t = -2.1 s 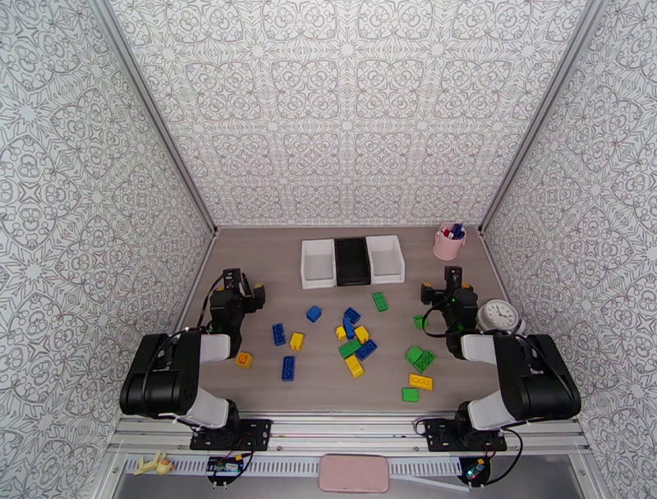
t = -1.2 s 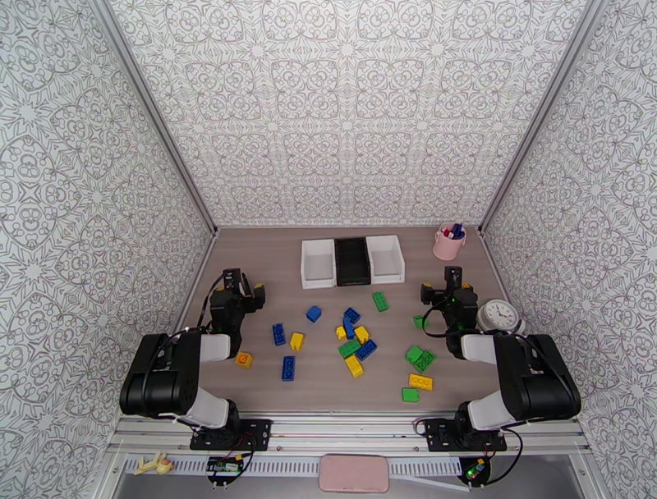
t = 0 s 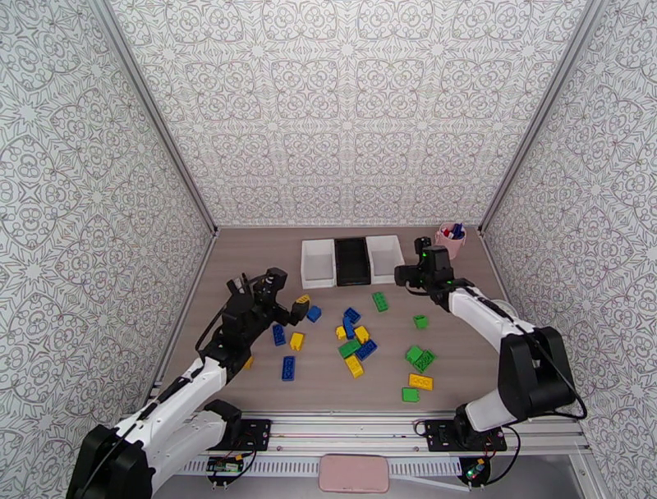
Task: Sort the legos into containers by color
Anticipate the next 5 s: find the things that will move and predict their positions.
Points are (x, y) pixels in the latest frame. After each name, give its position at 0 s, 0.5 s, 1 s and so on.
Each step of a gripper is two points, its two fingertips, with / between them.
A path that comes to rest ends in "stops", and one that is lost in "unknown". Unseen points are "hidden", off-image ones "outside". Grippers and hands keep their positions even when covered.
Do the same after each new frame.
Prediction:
long green lego brick: (380, 302) (380, 302) (380, 302) hidden hidden hidden (380, 268) stops
left gripper: (274, 282)/(308, 297) (306, 300)/(334, 321) (315, 303)/(340, 325) (317, 302)/(341, 324) (319, 301)/(343, 323) (308, 298)/(336, 315) (287, 294)/(322, 303) (269, 308)/(304, 311) (261, 324)/(293, 323) (268, 334)/(291, 331) (277, 321)/(291, 319)
right gripper: (398, 273)/(436, 271) (368, 295)/(396, 291) (372, 301)/(388, 298) (374, 285)/(389, 283) (377, 270)/(390, 268) (374, 261)/(394, 258) (369, 257)/(400, 251) (348, 277)/(373, 259) (334, 294)/(351, 267) stops

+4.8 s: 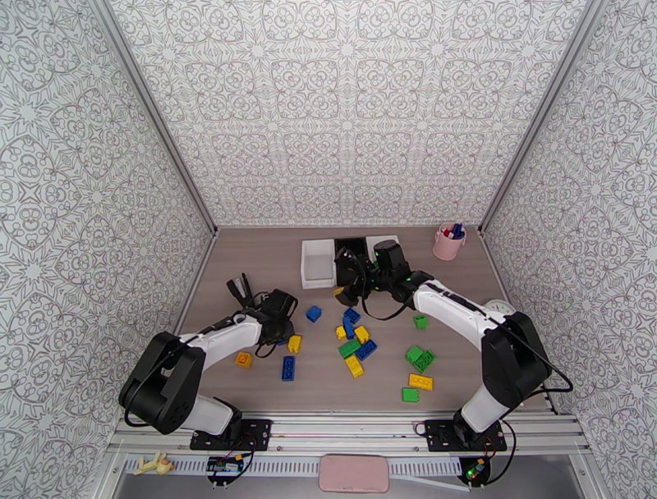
long blue lego brick: (281, 335) hidden hidden (321, 268) stops
left gripper: (274, 335)/(287, 333) (282, 300)/(295, 298) (301, 269)/(315, 269) (307, 259)/(326, 258) (294, 261)/(329, 262) (294, 279)/(328, 288) (308, 307)/(331, 331) (316, 316)/(335, 344) (317, 318)/(335, 347) (316, 317)/(335, 346) (313, 309)/(335, 334)
right gripper: (335, 292)/(352, 266) (337, 288)/(356, 263) (341, 288)/(360, 263) (345, 289)/(365, 264) (350, 290)/(374, 268) (355, 307)/(380, 289) (352, 330)/(373, 319) (355, 335)/(370, 328) (357, 331)/(371, 325) (359, 326)/(372, 320) (356, 296)/(369, 291)

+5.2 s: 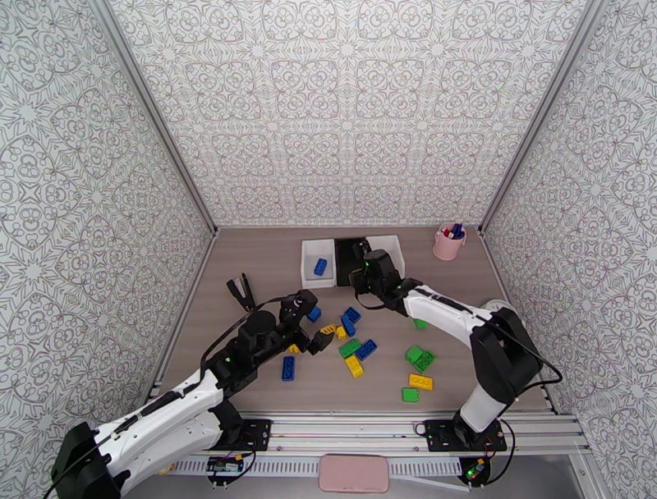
small yellow lego brick: (295, 344) (295, 344) (295, 344) (295, 344) (295, 344) (295, 344) (295, 344) hidden (343, 257) (350, 242) (352, 245)
left gripper: (310, 304)/(335, 326) (306, 298)/(333, 320) (287, 310)/(319, 322) (269, 321)/(305, 324) (276, 331)/(304, 334) (283, 340)/(304, 343) (294, 332)/(308, 335) (314, 299)/(327, 302) (335, 257)/(348, 262) (342, 244)/(356, 247) (341, 245)/(357, 249)
right gripper: (353, 277)/(366, 273) (348, 261)/(361, 258) (348, 264)/(368, 255) (348, 268)/(375, 252) (349, 271)/(374, 252) (350, 273)/(373, 253) (352, 273)/(375, 254) (358, 275)/(382, 256) (365, 276)/(390, 257) (365, 274)/(392, 255) (366, 269)/(395, 252)

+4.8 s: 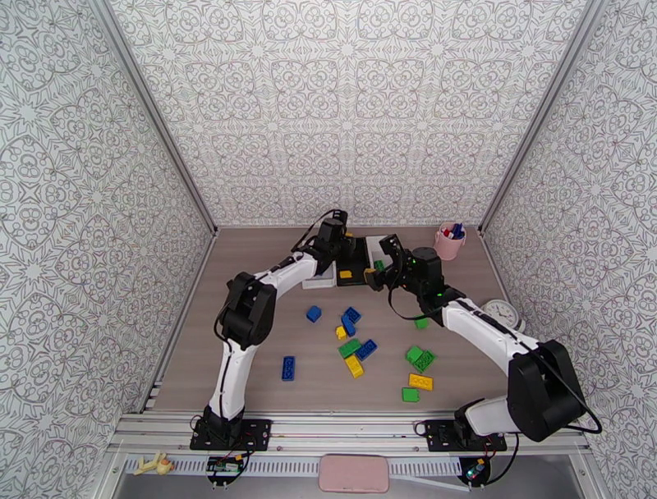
small yellow lego brick: (349, 241) (356, 252) (359, 256) stops
left gripper: (342, 243)/(355, 246) (340, 246)/(360, 253) (337, 248)/(364, 260) (341, 262)/(366, 279) (350, 288)/(372, 309) (355, 303)/(376, 326) (353, 301)/(374, 324) (349, 300)/(371, 323) (337, 299)/(361, 322) (328, 299)/(351, 322) (323, 299)/(346, 321)
right gripper: (364, 271)/(392, 253) (369, 267)/(399, 251) (386, 268)/(420, 259) (405, 290)/(440, 287) (406, 308)/(435, 306) (408, 319)/(429, 318) (410, 318)/(425, 317) (412, 311)/(427, 310) (396, 283)/(410, 281) (383, 258)/(396, 256) (380, 254)/(396, 250)

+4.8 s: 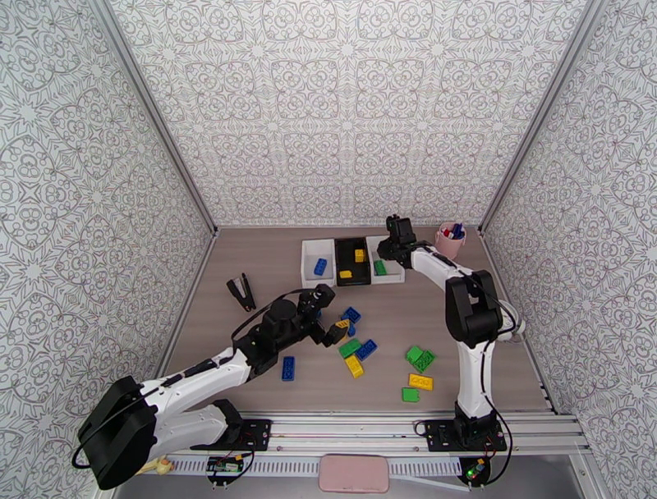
left gripper: (325, 300)/(349, 322) (319, 299)/(342, 318) (314, 298)/(336, 314) (308, 301)/(328, 313) (307, 307)/(322, 317) (310, 304)/(321, 312) (311, 292)/(323, 300) (313, 280)/(324, 287) (315, 264)/(327, 270) (315, 254)/(329, 260) (306, 272)/(327, 279)
right gripper: (382, 252)/(395, 249) (378, 257)/(398, 251) (375, 263)/(401, 253) (373, 268)/(402, 255) (373, 270)/(401, 257) (369, 272)/(397, 257) (360, 276)/(386, 257) (351, 280)/(375, 258) (346, 282)/(368, 259) (343, 286)/(364, 263) (344, 293)/(367, 273)

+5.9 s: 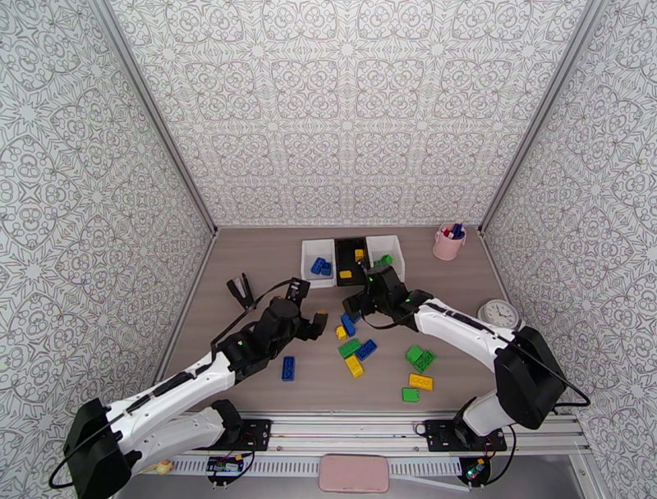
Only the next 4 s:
left gripper: (288, 305)/(324, 313) (311, 311)/(335, 340) (331, 319)/(347, 367) (343, 329)/(351, 377) (344, 330)/(351, 378) (344, 330)/(351, 378) (344, 330)/(351, 379) (342, 326)/(351, 375) (341, 322)/(351, 370)
right gripper: (346, 307)/(374, 292) (354, 322)/(383, 310) (382, 335)/(412, 319) (390, 337)/(415, 317) (393, 348)/(416, 326) (400, 354)/(418, 336) (406, 359)/(420, 345) (400, 334)/(414, 323) (392, 300)/(405, 293)

